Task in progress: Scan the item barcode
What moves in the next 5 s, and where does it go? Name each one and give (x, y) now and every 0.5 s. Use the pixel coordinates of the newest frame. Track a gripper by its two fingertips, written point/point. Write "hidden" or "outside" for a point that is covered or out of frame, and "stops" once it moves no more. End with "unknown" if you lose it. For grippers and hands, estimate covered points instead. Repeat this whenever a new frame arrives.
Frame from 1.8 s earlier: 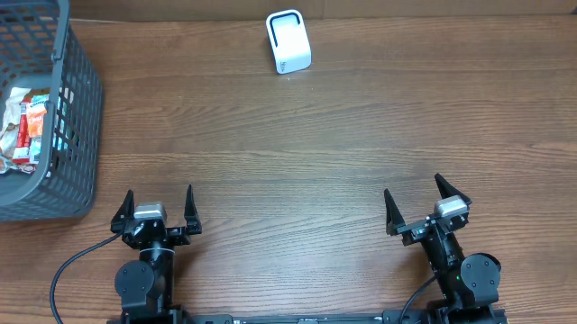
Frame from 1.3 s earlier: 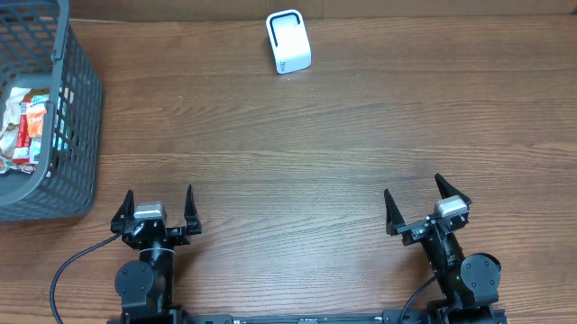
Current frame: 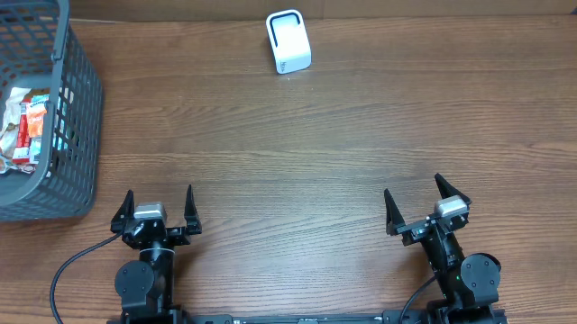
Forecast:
robot's left gripper: (137, 192)/(187, 189) (137, 192)/(187, 189) (137, 192)/(187, 189) (137, 192)/(187, 189) (150, 201)/(198, 200) (131, 208)/(186, 207) (124, 196)/(180, 188) (139, 168)/(189, 155) (156, 117)/(157, 117) outside/(30, 40) outside

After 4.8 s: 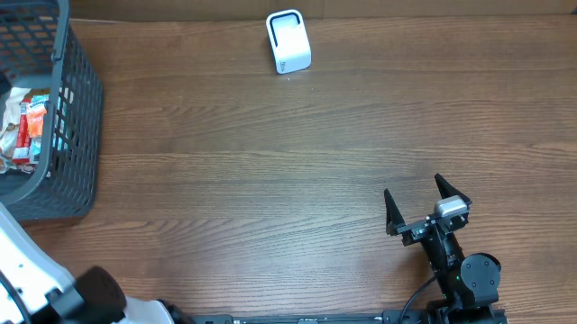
teal wipes packet: (38, 129) (38, 129) (38, 129) (38, 129) (38, 129) (38, 129) hidden (25, 49) (124, 66) (261, 108) (333, 160)
small orange packet: (36, 120) (36, 120) (36, 120) hidden hidden hidden hidden (14, 49) (116, 64) (225, 83) hidden
robot's left gripper: outside outside/(29, 99) (26, 131)/(65, 114) (36, 134)/(78, 120) (52, 144)/(83, 133) (57, 142)/(77, 135) (15, 113)/(40, 105) outside/(19, 70) (118, 87)/(151, 83) (271, 123)/(297, 129) (328, 170)/(352, 176)

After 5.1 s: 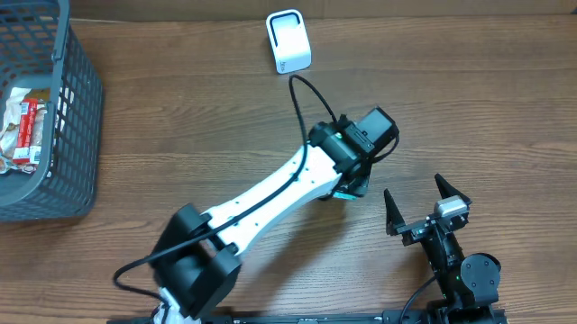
teal wipes packet: (348, 171) (349, 176) (357, 175) (357, 175) (357, 175) (357, 175) (357, 175) (357, 175) (356, 175) (350, 175) (335, 174)
small orange packet: hidden hidden hidden hidden (358, 171) (358, 171) (358, 171) (358, 171) (357, 171) (353, 170) (341, 166)
robot's left gripper: (329, 177)/(353, 182) (335, 188)/(358, 190) (340, 185)/(370, 186) (336, 179)/(380, 181) (332, 157)/(380, 161) (334, 159)/(365, 162) (356, 163)/(373, 166) (340, 163)/(377, 168) (339, 164)/(376, 169) (336, 170)/(363, 174) (313, 168)/(341, 172)

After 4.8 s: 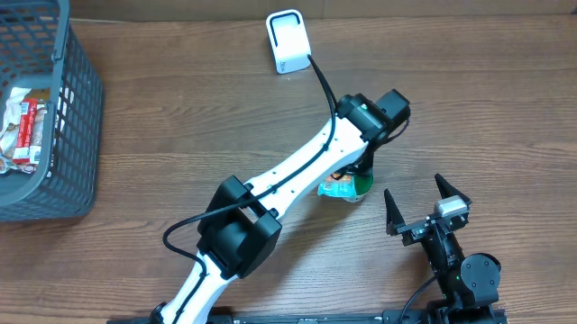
teal wipes packet: (340, 170) (325, 182) (320, 185) stops
small orange packet: (341, 166) hidden (270, 184) (270, 184) (270, 184) (270, 184) (270, 184) (270, 184) (270, 184) hidden hidden
robot's left gripper: (324, 166)/(351, 169) (296, 171)/(333, 177) (304, 167)/(341, 174) (311, 157)/(354, 165) (259, 136)/(305, 136) (275, 171)/(281, 172) (273, 181)/(284, 182) (278, 185)/(289, 186) (275, 181)/(284, 181) stops

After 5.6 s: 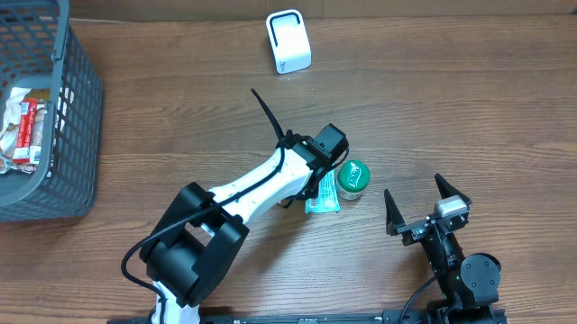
robot's left gripper: (280, 187)/(291, 188) (272, 188)/(284, 189) (273, 185)/(284, 186) (274, 186)/(284, 187) (274, 187)/(283, 188) (277, 187)/(277, 187) (286, 163)/(286, 163) (236, 128)/(239, 127) (8, 66)/(53, 47) outside/(29, 95) outside/(35, 124)

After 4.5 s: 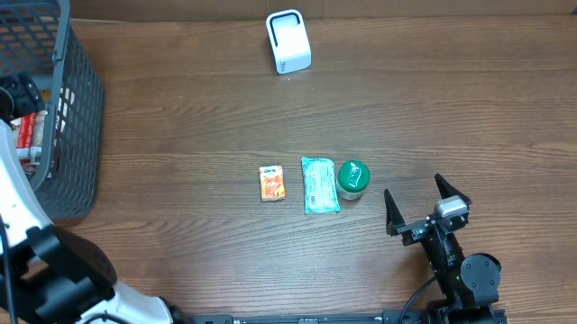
cream printed snack bag: (22, 130) (22, 130) (20, 127) (14, 119) (9, 111) (15, 92) (54, 87) (164, 143) (187, 160) (209, 178) (227, 192)
red stick packet: (25, 131) (25, 131) (25, 131) hidden hidden hidden hidden (157, 144) (182, 162) (208, 179) (228, 193)
robot's left gripper: outside/(29, 95) outside/(35, 124) (22, 140)/(60, 131) (38, 139)/(52, 136) (29, 135)/(36, 134) outside (67, 106)/(73, 103) (172, 150)/(177, 148) (215, 184)/(219, 183) (221, 194)/(227, 193) (215, 199)/(243, 193)

